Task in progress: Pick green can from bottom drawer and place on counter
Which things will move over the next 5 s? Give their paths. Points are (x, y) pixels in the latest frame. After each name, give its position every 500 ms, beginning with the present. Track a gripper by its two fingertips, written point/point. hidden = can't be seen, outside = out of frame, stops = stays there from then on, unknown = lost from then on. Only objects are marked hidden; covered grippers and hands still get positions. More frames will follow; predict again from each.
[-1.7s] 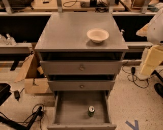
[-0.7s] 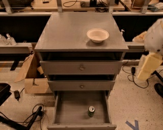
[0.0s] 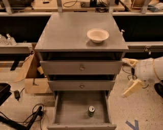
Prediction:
robot gripper with yellow fingers: (122, 60)/(122, 96) (119, 61)/(119, 96) (116, 61)/(116, 96) (112, 69)/(110, 101) (108, 79)/(102, 108) (105, 83)/(101, 111) (103, 87)/(99, 114) (102, 91)/(98, 116) (103, 93)/(99, 117) (102, 93)/(98, 117) (102, 94)/(99, 116)

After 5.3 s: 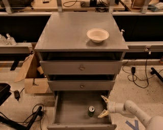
green can: (91, 111) (91, 111) (91, 111) (91, 111) (90, 112) (90, 113) (90, 112) (90, 109) (88, 107) (90, 102) (92, 96)
robot gripper with yellow fingers: (101, 96)/(98, 117) (99, 98)/(95, 118) (98, 98)/(95, 118) (93, 101)/(91, 119) (87, 107)/(87, 117) (86, 109)/(86, 117) (86, 107)/(86, 116) (85, 104)/(86, 113) (82, 101)/(84, 111) (84, 95)/(85, 105) (86, 89)/(86, 99)

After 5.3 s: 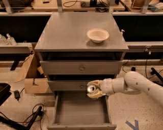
green can: (93, 92) (92, 86) (91, 74) (93, 55) (94, 33) (89, 31) (78, 28) (65, 24) (60, 26) (58, 28) (58, 28)
robot gripper with yellow fingers: (87, 85)/(87, 95) (87, 78)/(86, 88) (86, 64)/(84, 74) (88, 45)/(85, 54) (88, 22)/(85, 29) (84, 20)/(80, 27) (73, 17)/(69, 23) (60, 14)/(57, 19) (55, 16)/(51, 21) (53, 18)/(50, 23) (52, 19)/(49, 24)

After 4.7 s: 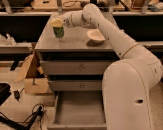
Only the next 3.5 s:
robot gripper with yellow fingers: (53, 19)/(49, 23) (52, 19)/(49, 24) (52, 19)/(48, 24) (55, 15)/(45, 29) (56, 7)/(45, 22) (57, 0)/(46, 15) outside outside

